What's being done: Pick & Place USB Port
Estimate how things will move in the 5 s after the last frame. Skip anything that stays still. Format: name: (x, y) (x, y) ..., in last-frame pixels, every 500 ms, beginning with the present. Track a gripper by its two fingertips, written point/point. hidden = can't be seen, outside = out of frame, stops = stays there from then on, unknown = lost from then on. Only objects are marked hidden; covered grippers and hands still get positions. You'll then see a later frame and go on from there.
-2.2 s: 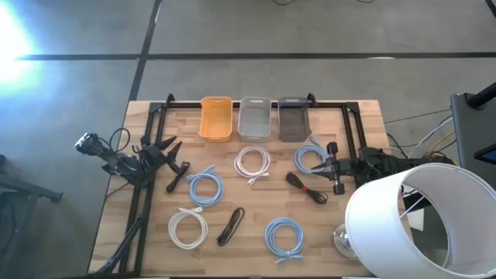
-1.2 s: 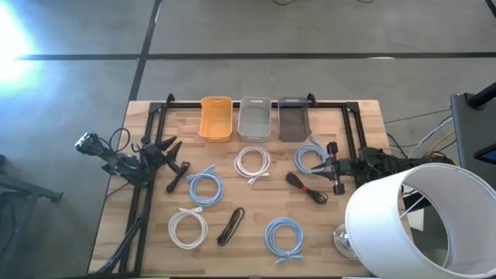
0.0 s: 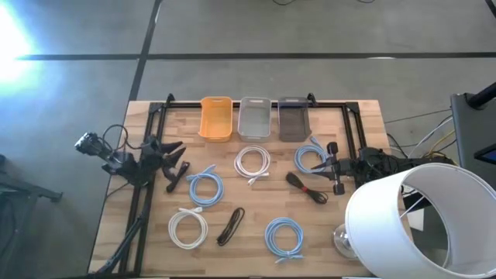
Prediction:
robot's left gripper: (183, 144)/(186, 149) (180, 143)/(182, 149) (189, 152)/(190, 158) (189, 148)/(193, 157) (189, 150)/(193, 159) (191, 152)/(195, 161) (190, 155)/(194, 165) (183, 166)/(189, 174) stops
robot's right gripper: (312, 172)/(311, 170) (312, 172)/(311, 170) (320, 158)/(320, 156) (313, 159)/(313, 152) (311, 159)/(311, 151) (310, 158)/(310, 149) (290, 158)/(290, 150) (269, 162)/(270, 154) (259, 165)/(260, 157) (254, 167)/(255, 159) (256, 167)/(256, 159)

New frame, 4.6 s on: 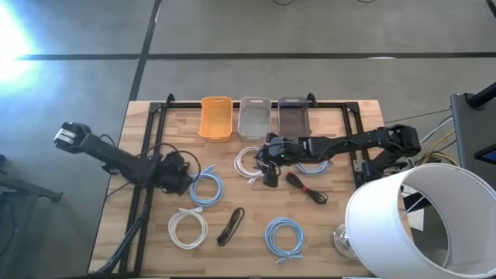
small black bundled cable: hidden hidden hidden (208, 130) (211, 122) (216, 122) (219, 124) stops
robot's left gripper: (179, 166)/(186, 171) (182, 169)/(187, 173) (196, 159)/(198, 160) (207, 119)/(210, 122) (216, 110)/(219, 112) (218, 114)/(222, 117) (213, 109)/(218, 113) (214, 118)/(219, 123) (219, 159)/(222, 166) (221, 187)/(223, 195) (226, 201)/(227, 208)
robot's right gripper: (254, 167)/(255, 159) (256, 167)/(257, 159) (256, 167)/(257, 159) (262, 168)/(263, 160) (267, 170)/(268, 162) (269, 170)/(270, 163) (270, 171)/(271, 164) (274, 172)/(275, 165) stops

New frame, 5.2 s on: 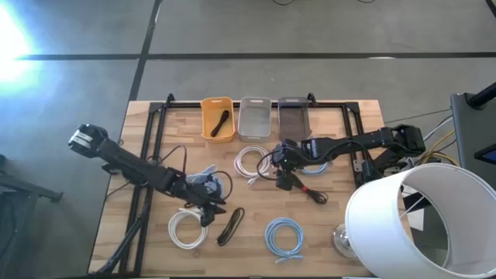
black looped cable: (230, 226) (230, 226) (231, 228) (232, 229) (228, 209) (223, 177) (219, 149) (217, 123) (214, 119) stops
robot's left gripper: (226, 204)/(227, 212) (232, 216)/(232, 223) (235, 221)/(236, 228) (237, 224)/(239, 230) (240, 221)/(240, 222) (239, 190)/(239, 190) (222, 125)/(223, 125) (221, 109)/(222, 109) (216, 113)/(218, 114) stops
robot's right gripper: (274, 173)/(275, 165) (274, 173)/(275, 165) (274, 173)/(274, 165) (274, 173)/(274, 165) (274, 173)/(274, 165) (278, 173)/(278, 166) (279, 174)/(279, 166) (278, 173)/(279, 166) (279, 174)/(280, 166) (280, 175)/(281, 168) (292, 185)/(293, 178)

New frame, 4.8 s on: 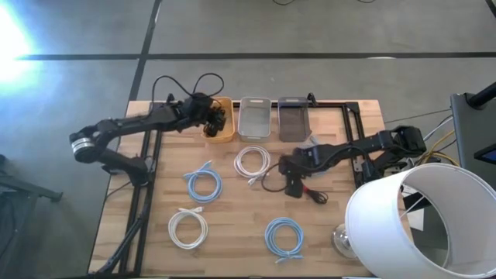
black cable with red tie: (307, 188) (308, 188) (308, 187) (302, 185) (283, 181) (263, 169) (263, 160) (261, 159) (258, 160) (256, 161) (252, 162)
robot's left gripper: (214, 109)/(219, 112) (217, 111)/(221, 114) (217, 111)/(221, 114) (217, 111)/(221, 114) (230, 120)/(233, 123) (243, 150)/(243, 154) (242, 161)/(243, 165) (242, 155)/(243, 159) (253, 156)/(255, 166) (262, 156)/(263, 163) (260, 160)/(261, 163)
robot's right gripper: (288, 182)/(290, 174) (294, 186)/(297, 179) (298, 187)/(301, 181) (297, 186)/(298, 184) (277, 181)/(277, 180) (257, 167)/(257, 166) (259, 160)/(260, 159) (258, 156)/(258, 154) (250, 157)/(250, 156) (250, 159)/(250, 158) (254, 162)/(254, 156)

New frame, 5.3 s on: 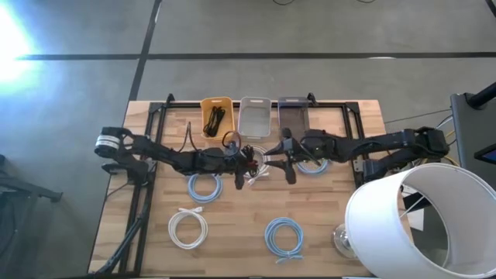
black cable with red tie: (250, 162) (227, 121) (217, 119) stops
robot's left gripper: (258, 161)/(258, 163) (229, 125)/(231, 126) (219, 119)/(221, 120) (215, 122)/(220, 124) (218, 115)/(222, 118) (231, 134)/(233, 139) (232, 139)/(235, 145) stops
robot's right gripper: (265, 163)/(265, 156) (274, 162)/(273, 156) (273, 163)/(273, 157) (273, 162)/(273, 157) (274, 163)/(274, 159) (270, 170)/(270, 164) (259, 181)/(257, 175) (256, 175)/(255, 170) (256, 170)/(256, 164) (259, 178)/(259, 173) (254, 176)/(253, 171)

